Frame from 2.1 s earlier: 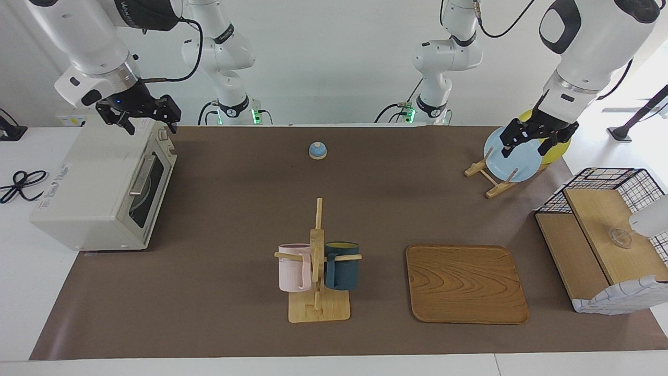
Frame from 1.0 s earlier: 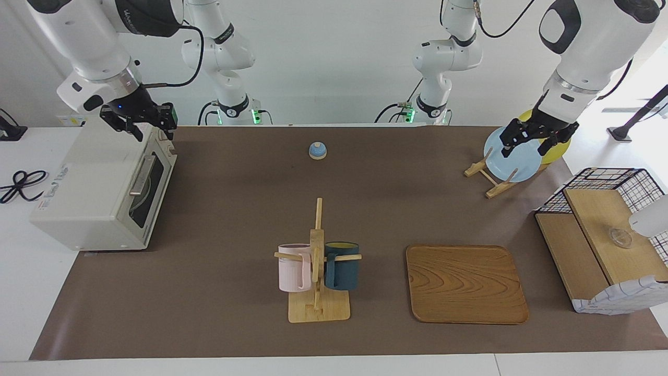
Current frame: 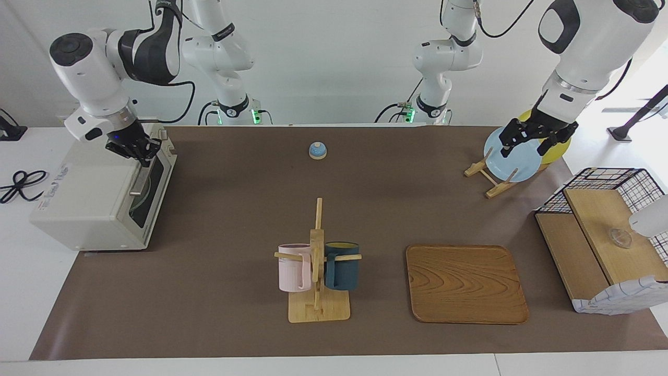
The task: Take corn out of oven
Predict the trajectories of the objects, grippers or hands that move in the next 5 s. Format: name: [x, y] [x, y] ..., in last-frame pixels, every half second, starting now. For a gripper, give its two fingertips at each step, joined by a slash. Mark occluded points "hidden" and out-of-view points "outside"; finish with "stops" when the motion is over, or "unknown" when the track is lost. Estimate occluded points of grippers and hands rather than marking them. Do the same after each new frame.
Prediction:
toaster oven door: [147, 191] [147, 191] [148, 191] [151, 191] [160, 192] [173, 196] [179, 201] stops
light green plate: hidden hidden hidden hidden [133, 192] [138, 192] [143, 193] stops
yellow corn cob: hidden hidden hidden hidden [133, 185] [135, 190] [138, 194] [143, 195] stops
robot's left gripper: [507, 154]/[540, 152] [507, 154]/[540, 152] [508, 155]/[542, 153] [503, 162]/[537, 160] [482, 173]/[515, 173] [465, 187]/[498, 188] [456, 195]/[489, 197] [447, 197]/[479, 200] [443, 200]/[475, 205] stops
robot's right gripper: [146, 165]/[147, 165] [141, 169]/[141, 169] [143, 169]/[143, 169] [153, 171]/[154, 171] [171, 177]/[171, 177] [199, 198]/[199, 198] [205, 204]/[205, 204] [212, 212]/[212, 212] [213, 213]/[213, 213] [222, 206]/[223, 206] [177, 185]/[183, 185]

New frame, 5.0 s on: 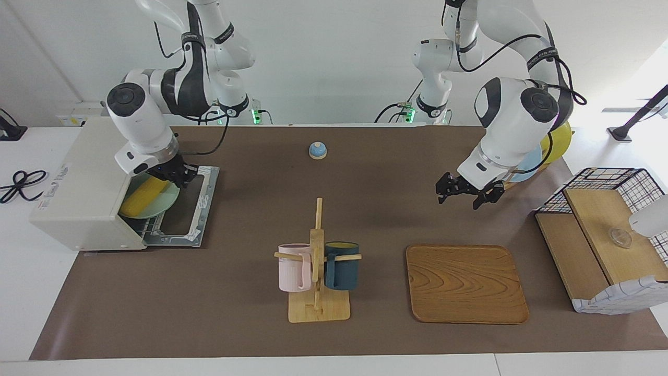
light green plate: [147, 194] [147, 194] [147, 194] [147, 193] [155, 191] [179, 193] [237, 188] [301, 196] [323, 199] stops
yellow corn cob: [144, 195] [144, 195] [144, 195] [142, 192] [147, 188] [173, 192] [231, 187] [295, 193] [318, 197] [325, 197] [325, 197]
robot's left gripper: [442, 202]/[474, 207] [442, 202]/[474, 207] [442, 202]/[474, 207] [442, 202]/[473, 207] [441, 202]/[473, 207] [442, 203]/[473, 208] [445, 204]/[477, 209] [460, 205]/[492, 211] [467, 206]/[499, 211] [467, 206]/[499, 212] [440, 204]/[471, 213]
robot's right gripper: [179, 185]/[185, 186] [174, 185]/[181, 185] [172, 186]/[181, 186] [173, 185]/[182, 185] [176, 185]/[178, 185] [195, 183]/[196, 182] [268, 179]/[269, 179] [332, 189]/[332, 189] [350, 198]/[351, 198] [350, 195]/[358, 196] [284, 178]/[285, 178]

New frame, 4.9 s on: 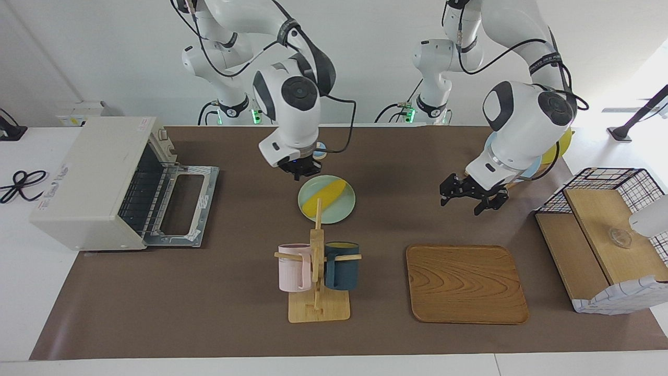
toaster oven door: [183, 205] [183, 205] [183, 205] [182, 204] [176, 199] [151, 191] stops
yellow corn cob: [325, 197] [325, 197] [325, 197] [325, 197] [325, 197] [325, 197] [323, 197] [321, 199] [357, 200] [427, 220] [469, 265]
robot's left gripper: [446, 205]/[477, 213] [400, 196]/[429, 209] [348, 187]/[373, 204] [309, 178]/[329, 197] [309, 182]/[329, 201] [313, 187]/[332, 205] [312, 188]/[331, 205] [316, 194]/[328, 203] [346, 193]/[361, 201] [418, 212]/[436, 217] [459, 267]/[477, 268]
robot's right gripper: [299, 179]/[300, 179] [239, 187]/[240, 187] [228, 186]/[228, 186] [218, 186]/[218, 186] [206, 176]/[206, 176] [162, 154]/[163, 154] [154, 147]/[154, 147] [161, 136]/[165, 136] [160, 134]/[189, 135] [157, 137]/[193, 138] [152, 143]/[189, 143]

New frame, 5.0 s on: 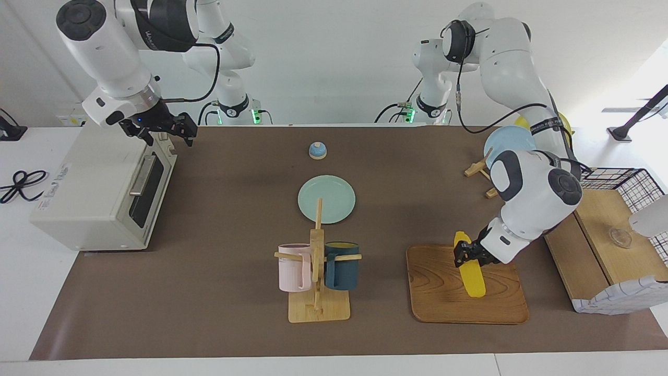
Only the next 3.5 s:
yellow corn cob: [469, 264] [476, 285] stops
robot's left gripper: [459, 265]/[476, 266] [465, 287]/[482, 286] [466, 290]/[486, 288] [471, 281]/[502, 279] [503, 237]/[535, 234] [517, 168]/[550, 166] [513, 144]/[544, 141] [504, 159]/[536, 155]

